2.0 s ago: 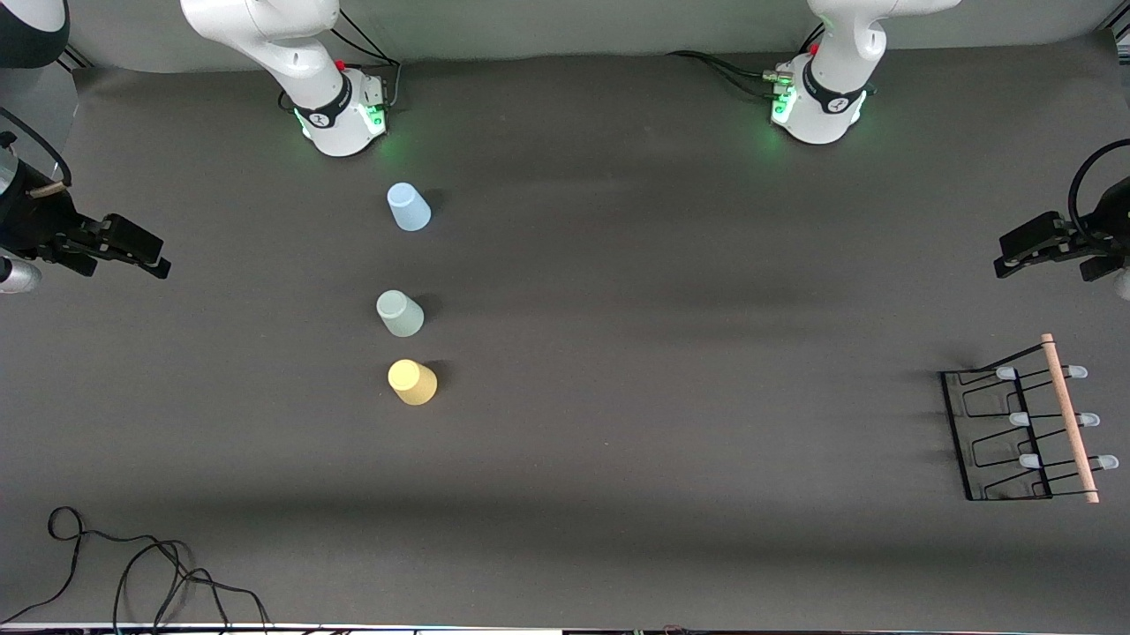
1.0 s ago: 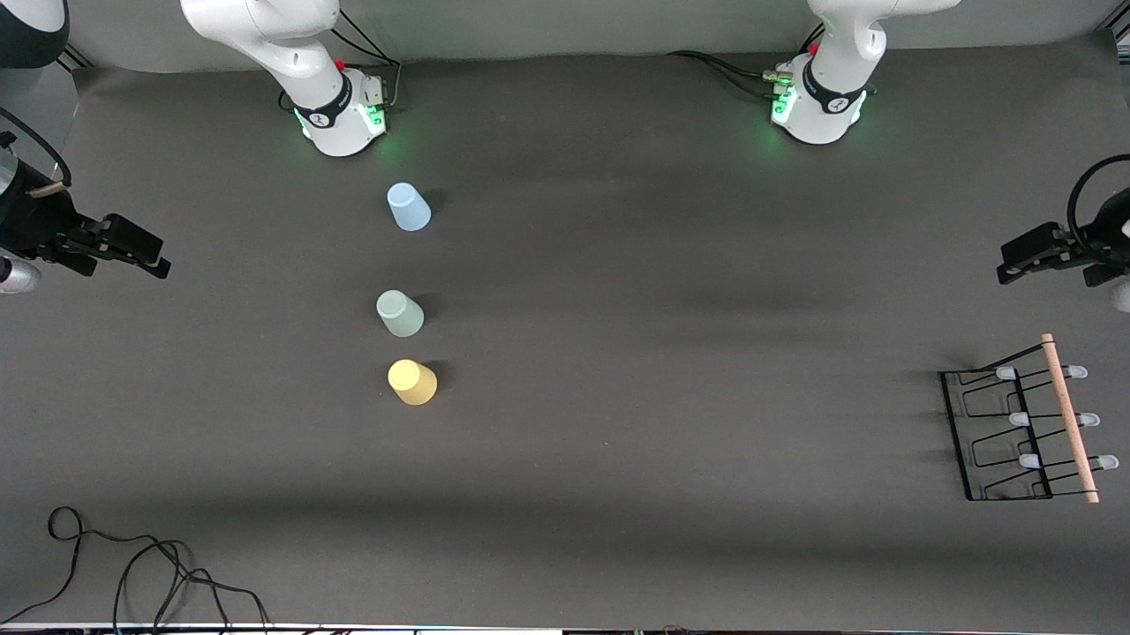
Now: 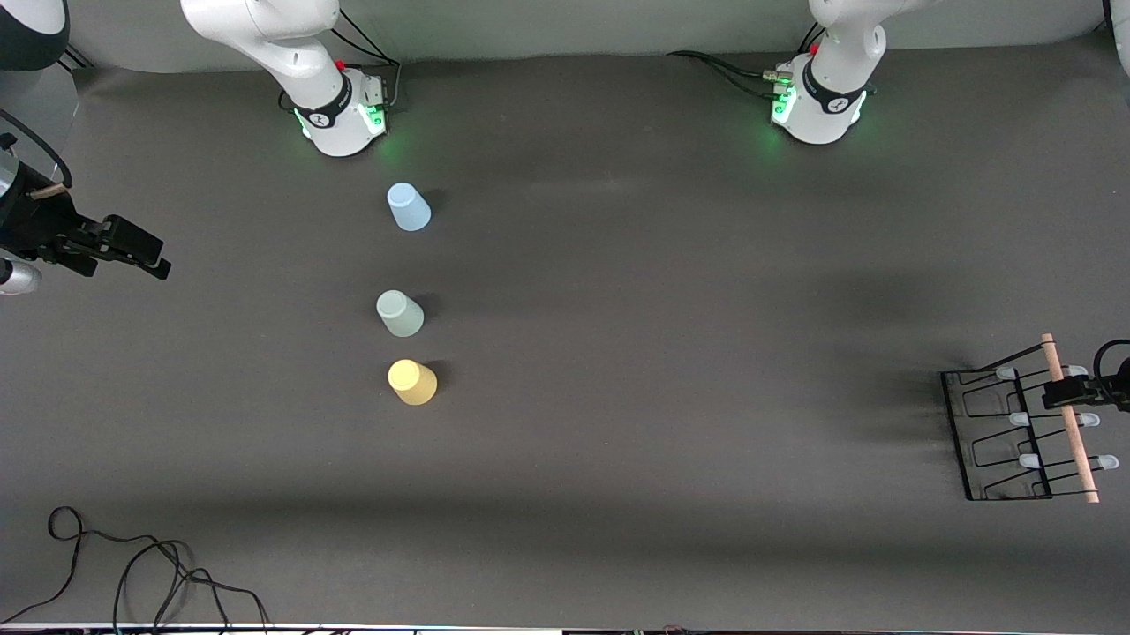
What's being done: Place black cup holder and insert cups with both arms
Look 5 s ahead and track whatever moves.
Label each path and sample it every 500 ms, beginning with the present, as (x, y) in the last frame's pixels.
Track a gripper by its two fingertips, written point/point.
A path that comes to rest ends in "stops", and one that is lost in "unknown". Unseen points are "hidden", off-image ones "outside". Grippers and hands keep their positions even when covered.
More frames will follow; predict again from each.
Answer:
black wire cup holder with wooden handle: (1026, 425) (1026, 425) (1022, 426) (962, 416) (859, 396) (771, 364) (685, 352) (611, 327) (574, 312) stops
robot's left gripper: (1051, 402)/(1119, 404) (1051, 408)/(1089, 410) (1061, 414)/(1072, 415) (999, 411)/(1010, 412) (881, 389)/(892, 389) (787, 347)/(798, 347) (697, 332)/(707, 331) (603, 285)/(613, 284) (569, 285)/(578, 284) stops
robot's right gripper: (97, 270)/(165, 273) (97, 270)/(165, 273) (98, 269)/(165, 272) (103, 270)/(170, 272) (103, 269)/(170, 272) (103, 269)/(170, 272) (104, 269)/(170, 271) (105, 267)/(171, 270) (104, 266)/(170, 269) (105, 266)/(171, 269) (136, 266)/(199, 267)

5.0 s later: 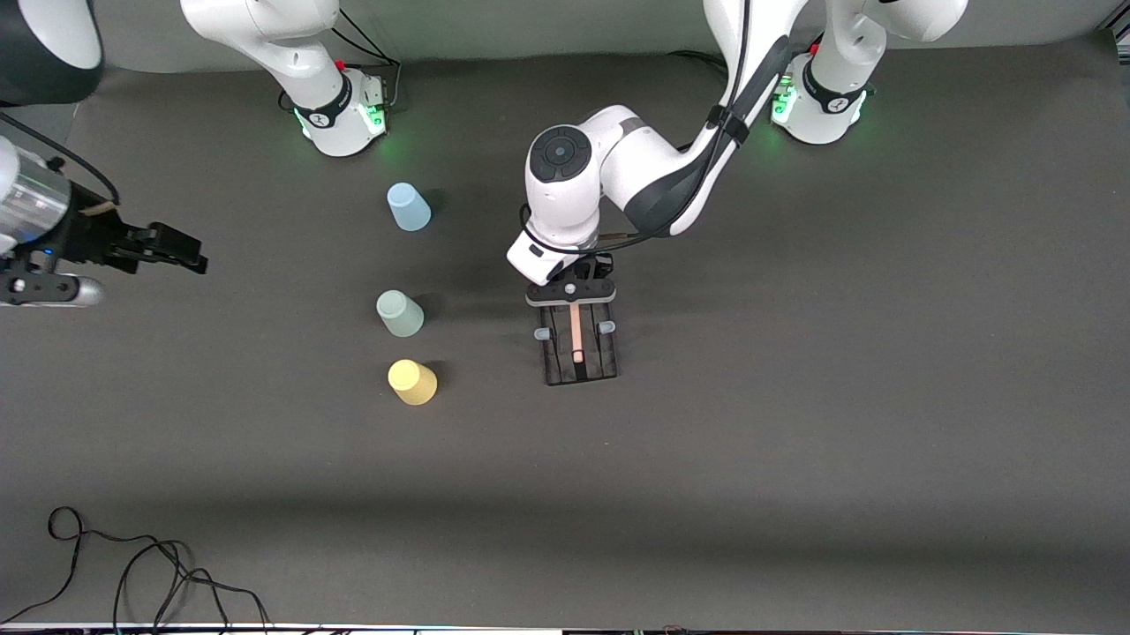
pale green cup: (399, 312) (399, 312) (399, 312) (399, 313) (400, 314) (400, 315) (399, 315) (427, 302) (479, 275) (511, 260) (534, 265)
robot's left gripper: (565, 290)/(577, 289) (554, 294)/(589, 291) (623, 297)/(684, 291) (784, 342)/(851, 336) (936, 352)/(1009, 357) (1015, 279)/(1091, 288) (998, 275)/(1076, 278) (995, 276)/(1072, 275) (998, 278)/(1073, 277) (995, 279)/(1073, 279) (970, 269)/(1050, 272)
robot's right gripper: (139, 267)/(202, 267) (226, 302)/(283, 300) (306, 302)/(356, 302) (339, 321)/(385, 322) (367, 322)/(411, 322) (367, 315)/(410, 316) (375, 318)/(404, 318) (398, 304)/(427, 308) (455, 276)/(485, 283) (484, 259)/(516, 266) (510, 264)/(541, 271)

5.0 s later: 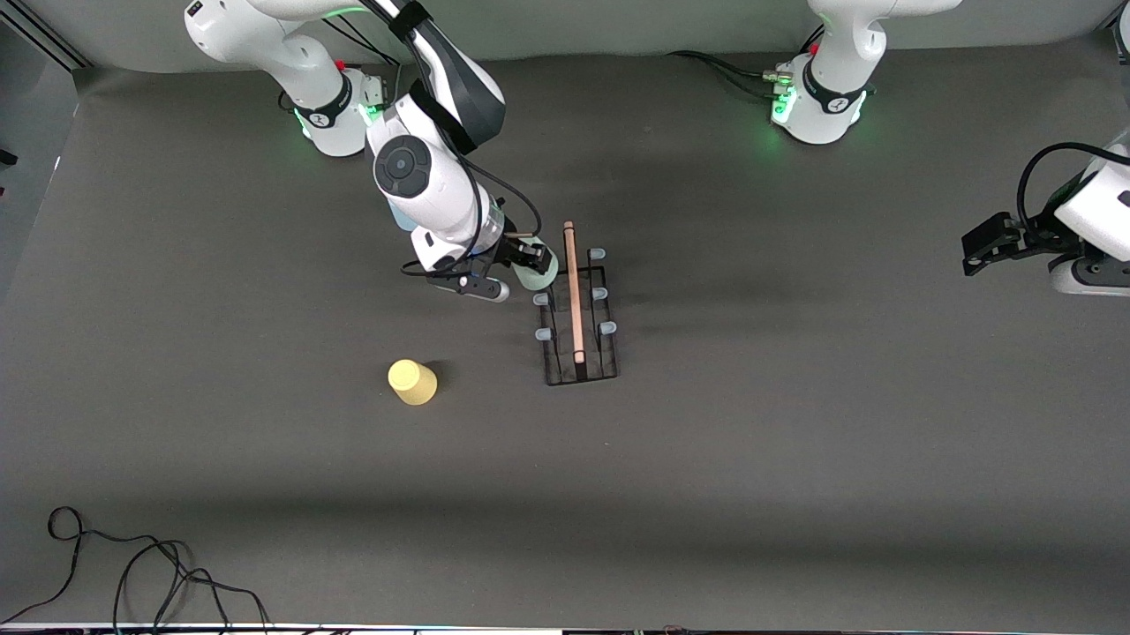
yellow cup: (411, 381) (411, 381) (411, 381) (411, 381) (411, 381) (412, 381) (416, 376) (421, 368) (426, 360) (490, 340) (525, 347)
robot's right gripper: (510, 263)/(541, 270) (503, 264)/(548, 275) (491, 278)/(536, 289) (385, 332)/(434, 339) (345, 383)/(393, 389) (373, 388)/(418, 395) (388, 383)/(429, 388) (391, 383)/(423, 387) (400, 361)/(433, 369) (472, 332)/(505, 345) (504, 344)/(536, 358)

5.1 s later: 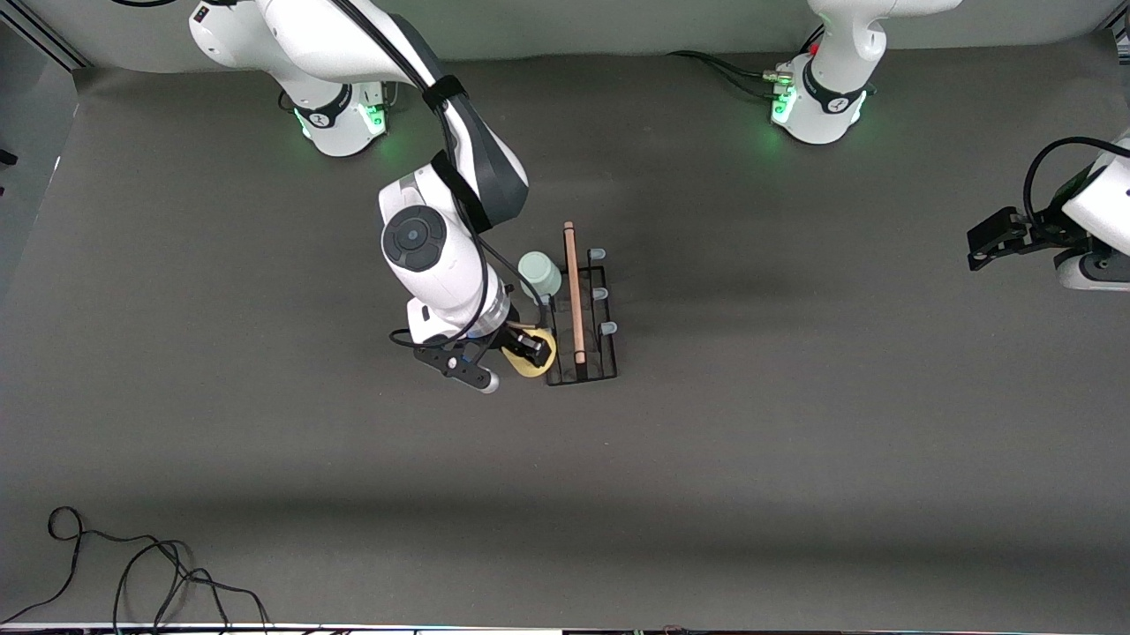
robot's right gripper: (505, 347)/(537, 362) (521, 345)/(553, 358) (523, 339)/(562, 355) (513, 340)/(558, 359) (408, 334)/(462, 351) (228, 282)/(288, 295) (173, 262)/(232, 273) (167, 265)/(226, 277) (149, 263)/(209, 274) (124, 268)/(188, 272) (112, 279)/(179, 280)

